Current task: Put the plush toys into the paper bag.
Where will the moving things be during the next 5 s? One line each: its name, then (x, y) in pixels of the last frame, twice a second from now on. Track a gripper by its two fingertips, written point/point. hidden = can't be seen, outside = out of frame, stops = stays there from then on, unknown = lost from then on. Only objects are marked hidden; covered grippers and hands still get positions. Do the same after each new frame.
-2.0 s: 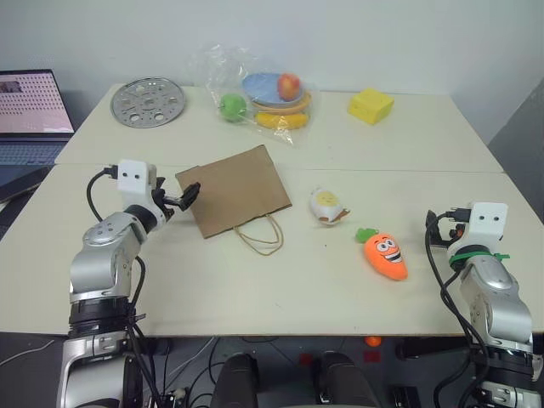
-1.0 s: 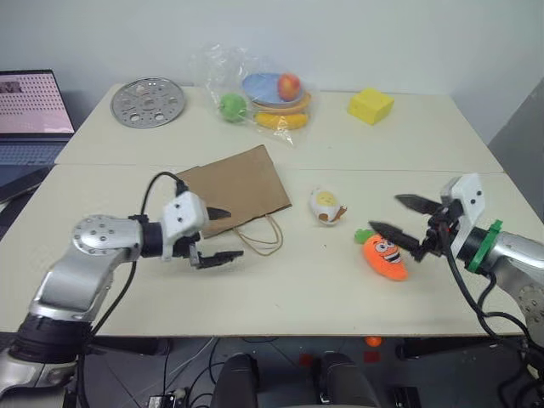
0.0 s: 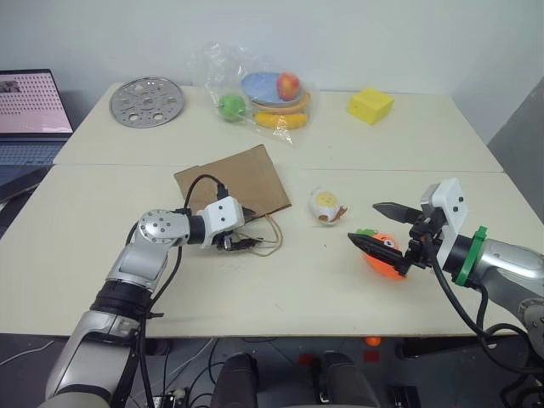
brown paper bag: (234, 191) (239, 189) (245, 186) (239, 185) (233, 179) (237, 187) (245, 185) (244, 183) (244, 183) stops
orange carrot plush toy: (383, 254) (383, 254) (383, 254) (383, 254) (383, 254) (383, 254) (383, 254) (376, 249) (367, 236) (358, 223) (297, 197)
left gripper: (256, 212)/(263, 241) (260, 198)/(262, 211) (264, 173)/(264, 177) (254, 140)/(255, 144) (232, 95)/(233, 99) (227, 121)/(227, 125) (240, 146)/(241, 150) (248, 156)/(248, 160) (249, 156)/(249, 159) (249, 156)/(250, 159) (257, 157)/(258, 160)
right gripper: (348, 235)/(372, 206) (327, 222)/(341, 204) (300, 206)/(303, 202) (269, 200)/(271, 197) (253, 208)/(257, 205) (251, 215)/(255, 211) (320, 217)/(341, 205) (373, 235)/(406, 225) (370, 235)/(390, 228) (367, 235)/(374, 230) (305, 209)/(311, 204)

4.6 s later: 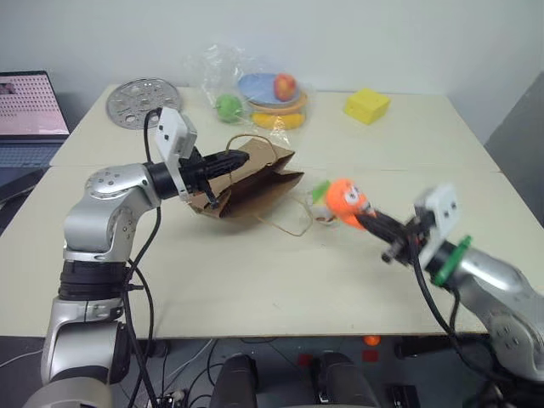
brown paper bag: (244, 181) (247, 179) (242, 176) (241, 180) (238, 184) stops
orange carrot plush toy: (345, 202) (285, 196) (242, 185) hidden (238, 196) (230, 197) (232, 196) (231, 196) (235, 197) stops
white and yellow egg plush toy: (326, 207) (326, 207) hidden (326, 207) hidden (323, 207) (325, 207) (296, 207) (260, 188) stops
left gripper: (248, 154)/(249, 157) (259, 157)/(260, 161) (267, 159)/(267, 162) (272, 153)/(273, 156) (266, 157)/(266, 161) (258, 160)/(258, 163) (257, 160)/(258, 163) (257, 159)/(258, 162) (263, 157)/(263, 160) (265, 161)/(266, 165) (265, 165)/(265, 168)
right gripper: (355, 218)/(362, 212) (292, 207)/(298, 201) (251, 191)/(256, 185) (238, 195)/(244, 189) (251, 184)/(280, 160) (320, 214)/(345, 204) (323, 218)/(332, 212) (304, 218)/(310, 212) (266, 198)/(274, 190) (263, 201)/(280, 179) (274, 212)/(297, 191)

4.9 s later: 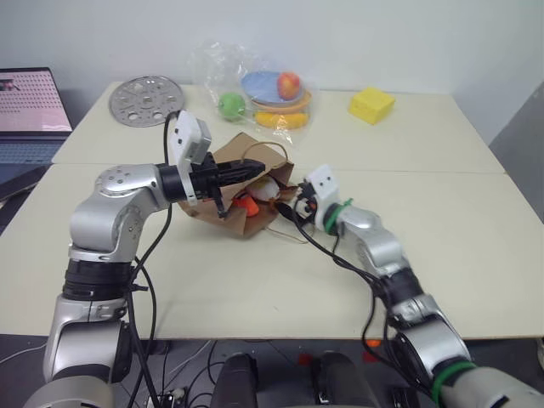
brown paper bag: (238, 186) (237, 186) (239, 185) (256, 181) (268, 192) (272, 198) (277, 197) (279, 196) (285, 196) (312, 189) (326, 221)
orange carrot plush toy: (237, 199) (236, 199) (238, 198) (256, 187) hidden (266, 203) (270, 201) (270, 201) hidden hidden hidden
white and yellow egg plush toy: (263, 188) (262, 188) (263, 187) (274, 167) hidden (289, 185) (294, 184) (293, 183) hidden hidden hidden
left gripper: (264, 165)/(265, 168) (266, 163)/(267, 167) (266, 160)/(267, 163) (282, 113)/(284, 117) (269, 123)/(270, 126) (238, 141)/(252, 158) (231, 177)/(257, 200) (240, 197)/(265, 216) (254, 200)/(265, 207) (280, 186)/(283, 190) (293, 212)/(296, 215)
right gripper: (275, 204)/(298, 184) (272, 243)/(293, 218) (284, 234)/(292, 227) (313, 180)/(316, 176) (295, 158)/(298, 154) (284, 183)/(301, 155) (307, 188)/(321, 148) (323, 199)/(334, 154) (325, 212)/(338, 167) (354, 197)/(372, 152) (365, 215)/(380, 171)

